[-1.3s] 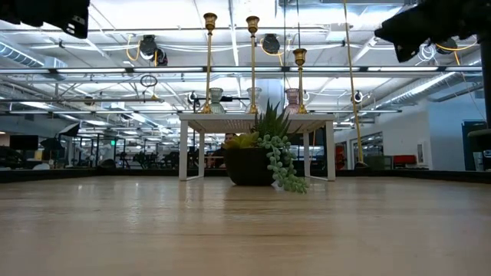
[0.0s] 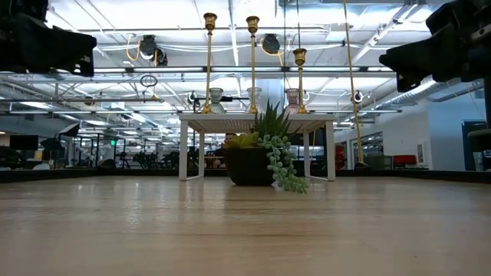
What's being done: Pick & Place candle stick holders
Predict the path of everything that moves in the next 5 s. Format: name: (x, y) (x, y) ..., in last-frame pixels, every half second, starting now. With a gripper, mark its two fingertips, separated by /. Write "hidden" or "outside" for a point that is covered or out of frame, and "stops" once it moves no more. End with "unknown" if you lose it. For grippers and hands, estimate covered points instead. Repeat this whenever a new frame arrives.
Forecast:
robot's left gripper: (93, 43)/(90, 42) (94, 74)/(91, 74) stops
robot's right gripper: (389, 72)/(384, 75) (392, 85)/(386, 88) stops

